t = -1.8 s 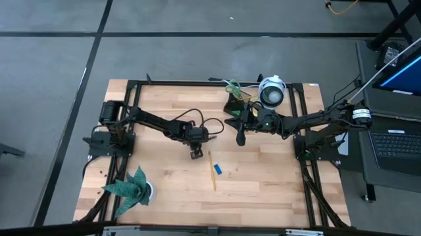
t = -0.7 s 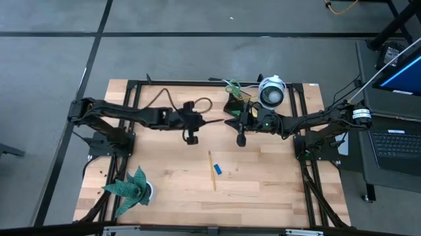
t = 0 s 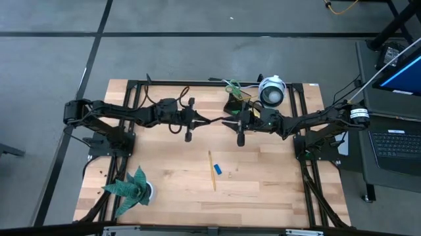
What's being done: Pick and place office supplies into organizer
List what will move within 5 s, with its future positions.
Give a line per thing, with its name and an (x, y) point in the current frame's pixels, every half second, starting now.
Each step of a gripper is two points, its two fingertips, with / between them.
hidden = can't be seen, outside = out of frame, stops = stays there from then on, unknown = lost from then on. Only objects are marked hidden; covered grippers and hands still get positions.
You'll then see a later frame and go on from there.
dark pen: (215, 120) (216, 121) (216, 122) (216, 121) (216, 121) (216, 121) (216, 121) (219, 111) (227, 106) (235, 100) (240, 96)
robot's right gripper: (222, 123)/(222, 120) (212, 124)/(213, 118) (210, 126)/(210, 120) (214, 123)/(215, 119) (214, 123)/(215, 119) (214, 123)/(214, 117) (214, 121)/(214, 119) (216, 112)/(217, 110) (231, 92)/(232, 91) (239, 91)/(241, 90) (235, 92)/(236, 91)

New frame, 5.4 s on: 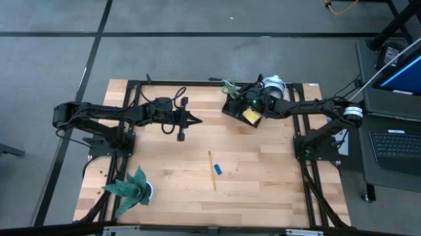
robot's right gripper: (233, 93)/(237, 91) (233, 91)/(238, 87) (229, 125)/(229, 118) (236, 155)/(236, 147) (242, 174)/(245, 168) (236, 182)/(241, 177) (224, 183)/(229, 180) (229, 183)/(235, 180) (230, 178)/(236, 175) stops

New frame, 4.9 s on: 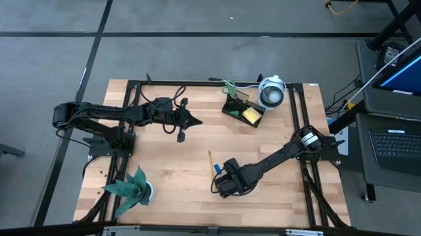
robot's right gripper: (228, 179)/(234, 176) (229, 179)/(235, 176) (231, 177)/(237, 174) (232, 176)/(237, 173) (231, 176)/(236, 173) (231, 176)/(235, 174) (232, 175)/(234, 174) (231, 171)/(233, 170) (228, 155)/(231, 153) (228, 134)/(230, 132) (230, 120)/(233, 119)

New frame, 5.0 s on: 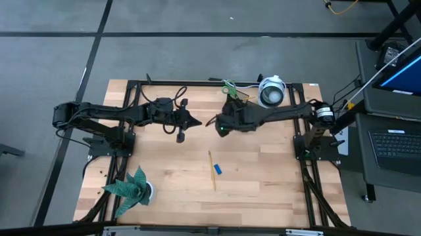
robot's left gripper: (202, 124)/(202, 124) (202, 127)/(202, 127) (201, 129)/(201, 129) (201, 133)/(201, 133) stops
robot's right gripper: (231, 119)/(233, 118) (231, 112)/(234, 111) (231, 108)/(233, 107) (230, 111)/(232, 110) (230, 111)/(232, 109) (229, 113)/(232, 111) (229, 112)/(231, 110) (229, 111)/(231, 109) (229, 109)/(231, 107) (229, 108)/(232, 105) (226, 110)/(227, 110)

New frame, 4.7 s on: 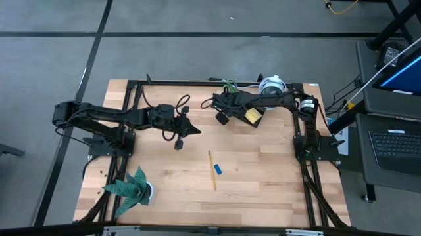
robot's left gripper: (201, 133)/(201, 133) (201, 132)/(201, 132) (196, 128)/(196, 128) (186, 124)/(186, 124) stops
robot's right gripper: (229, 109)/(232, 105) (225, 116)/(225, 116) (222, 144)/(223, 144) (217, 173)/(218, 172) (216, 173)/(219, 170) (216, 170)/(222, 165) (215, 171)/(221, 165) (217, 172)/(222, 165) (220, 170)/(224, 162) (221, 169)/(224, 161) (221, 170)/(224, 165)

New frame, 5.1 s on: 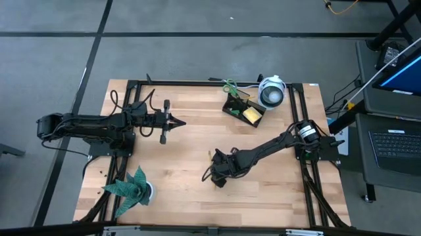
robot's right gripper: (221, 170)/(224, 166) (223, 170)/(225, 168) (223, 169)/(224, 167) (222, 170)/(225, 166) (224, 170)/(226, 165) (224, 169)/(226, 166) (222, 167)/(224, 164) (222, 162)/(223, 159) (225, 142)/(227, 139) (228, 120)/(230, 117) (230, 114)/(232, 111)

